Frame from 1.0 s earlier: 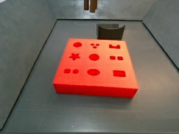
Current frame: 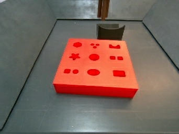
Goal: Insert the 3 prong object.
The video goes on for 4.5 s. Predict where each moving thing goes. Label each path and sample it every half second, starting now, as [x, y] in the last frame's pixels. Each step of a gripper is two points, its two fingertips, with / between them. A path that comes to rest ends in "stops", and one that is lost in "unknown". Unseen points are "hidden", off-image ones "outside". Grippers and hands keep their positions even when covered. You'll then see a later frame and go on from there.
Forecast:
brown three-prong peg: [104, 1] [101, 16] [99, 23] [97, 30] [96, 33] [95, 35] [95, 38] [95, 39] [97, 39] [99, 39]
red block with shaped holes: [95, 67] [95, 67] [95, 67] [95, 67] [95, 67] [93, 67] [91, 67] stops
robot gripper: outside [93, 13]/[108, 15] [91, 20]/[106, 22] [89, 27]/[103, 30] [88, 30]/[102, 34] [87, 33]/[101, 37] [87, 36]/[100, 40] [88, 37]/[101, 42] [90, 37]/[102, 42] [92, 37]/[104, 42]

